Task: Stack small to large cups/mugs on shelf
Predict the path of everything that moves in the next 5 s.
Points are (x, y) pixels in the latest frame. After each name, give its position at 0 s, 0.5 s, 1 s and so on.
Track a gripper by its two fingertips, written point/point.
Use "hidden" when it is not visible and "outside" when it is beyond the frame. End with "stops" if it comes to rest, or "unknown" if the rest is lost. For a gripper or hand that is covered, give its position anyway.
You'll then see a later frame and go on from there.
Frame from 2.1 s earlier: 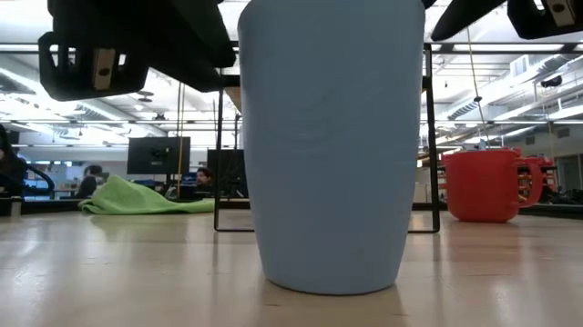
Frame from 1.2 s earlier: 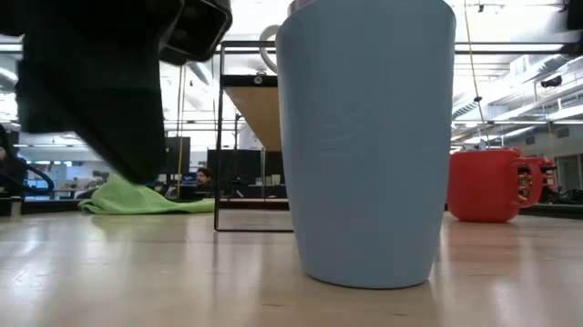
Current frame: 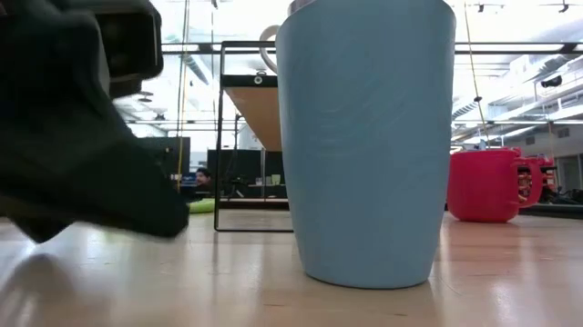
light blue cup: (366, 136) (373, 136) (395, 136) (405, 137) (411, 137) (416, 138) (417, 138) (418, 138) (419, 138) (421, 138) (426, 139)
robot's left gripper: (183, 225)/(184, 216) (278, 166)/(281, 157) (298, 152)/(301, 144) (309, 147)/(312, 137) (316, 147)/(319, 138) (318, 148)/(321, 139) (322, 152)/(326, 142) (321, 151)/(324, 142) (321, 152)/(324, 142) (319, 156)/(323, 146) (333, 163)/(337, 153)
robot's right gripper: outside outside outside (563, 21)/(568, 46) (517, 30)/(530, 54) (508, 52)/(525, 71) (523, 44)/(535, 65) outside outside outside (503, 26)/(520, 44)

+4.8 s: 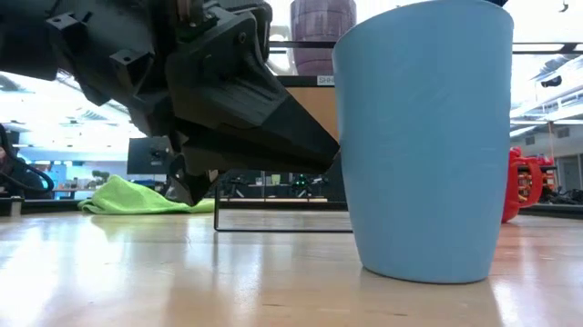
light blue cup: (424, 139) (429, 140) (429, 140) (431, 139) (438, 137) (522, 60) hidden hidden (399, 23) hidden hidden
robot's left gripper: (329, 160)/(332, 151) (336, 164)/(340, 154) (336, 164)/(340, 155) (336, 163)/(340, 155) (336, 163)/(340, 156) (333, 161)/(336, 155) (312, 153)/(314, 145) (308, 153)/(309, 149) (309, 151)/(309, 151) (306, 157)/(306, 156) (307, 160)/(307, 159)
robot's right gripper: (501, 13)/(512, 28) (490, 36)/(512, 58) (490, 76)/(510, 92) (493, 106)/(513, 119) (489, 109)/(498, 115) (549, 86)/(550, 87) outside outside (415, 26)/(415, 26) (351, 37)/(351, 38) (340, 49)/(340, 49)

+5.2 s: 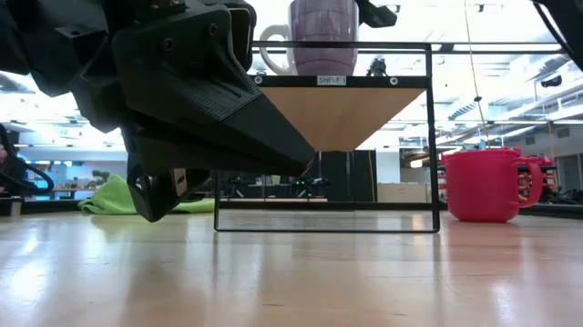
robot's left gripper: (307, 160)/(307, 159) (307, 160)/(307, 159) (307, 161)/(307, 159) (312, 163)/(313, 160) (311, 165)/(312, 161) (315, 171)/(316, 168) stops
robot's right gripper: (339, 50)/(339, 50) (339, 47)/(339, 47) (339, 52)/(340, 52) (338, 61)/(339, 61) (346, 74)/(346, 74) (345, 71)/(345, 71) (339, 71)/(339, 71) (342, 73)/(343, 73) (335, 70)/(339, 73) stops

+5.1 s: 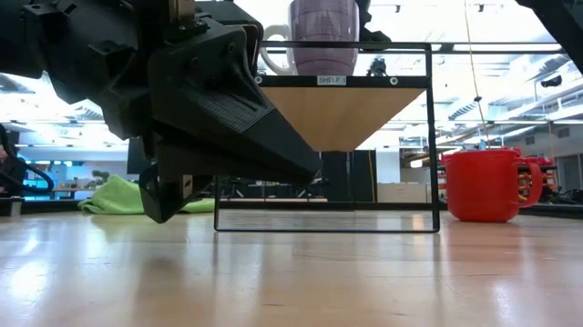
robot's left gripper: (314, 171)/(316, 168) (315, 170)/(315, 169) (314, 172)/(315, 170) (314, 173)/(315, 169) (313, 174)/(315, 169) (309, 182)/(311, 179) (306, 182)/(307, 178) (304, 189)/(308, 179) (311, 189)/(317, 177) stops
robot's right gripper: (336, 72)/(340, 74) (335, 70)/(344, 75) (339, 66)/(349, 72) (339, 65)/(349, 71) (349, 35)/(357, 43) outside (472, 35)/(478, 39) (513, 127)/(517, 126) (524, 150)/(529, 150) (537, 145)/(542, 146) (536, 169)/(538, 169)

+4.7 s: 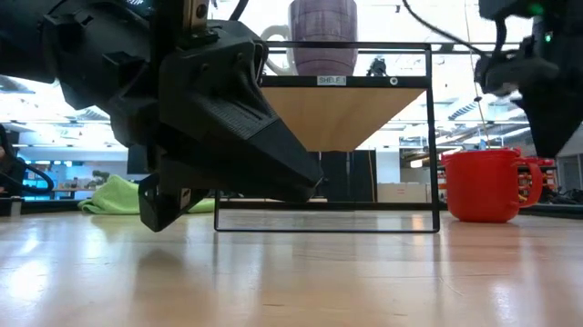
robot's right gripper: (547, 156)/(551, 156) (525, 170)/(525, 170) (468, 182)/(469, 182) (451, 176)/(452, 177) (436, 165)/(438, 166) (464, 62)/(465, 62) (482, 50)/(483, 50) (507, 128)/(513, 129) (497, 142)/(506, 144) (495, 153)/(504, 154) (495, 162)/(504, 162)

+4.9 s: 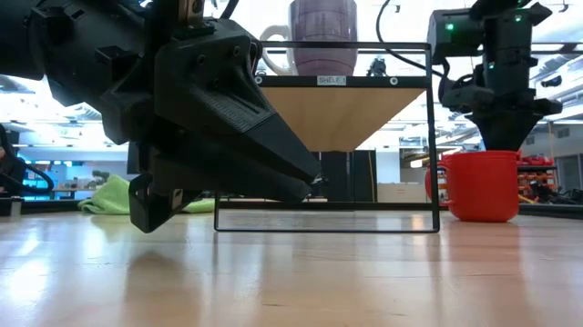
red mug: (479, 185) (480, 184) (475, 165) (441, 86) (380, 66) (343, 67) hidden hidden hidden hidden hidden
robot's left gripper: (306, 190)/(315, 172) (306, 189)/(314, 173) (307, 187)/(313, 175) (307, 187)/(313, 176) (307, 188)/(313, 176) (308, 187)/(313, 176) (306, 190)/(311, 180) (309, 189)/(314, 180) (308, 191)/(312, 183) (306, 194)/(309, 187) (306, 193)/(309, 187)
robot's right gripper: (495, 161)/(504, 161) (499, 162)/(500, 162) (495, 145)/(495, 145) (466, 64)/(467, 64) (395, 55)/(395, 55) (349, 74)/(349, 74) (335, 83)/(335, 83) (337, 86)/(337, 86) (336, 94)/(336, 94) (336, 95)/(336, 95) (336, 99)/(336, 99)

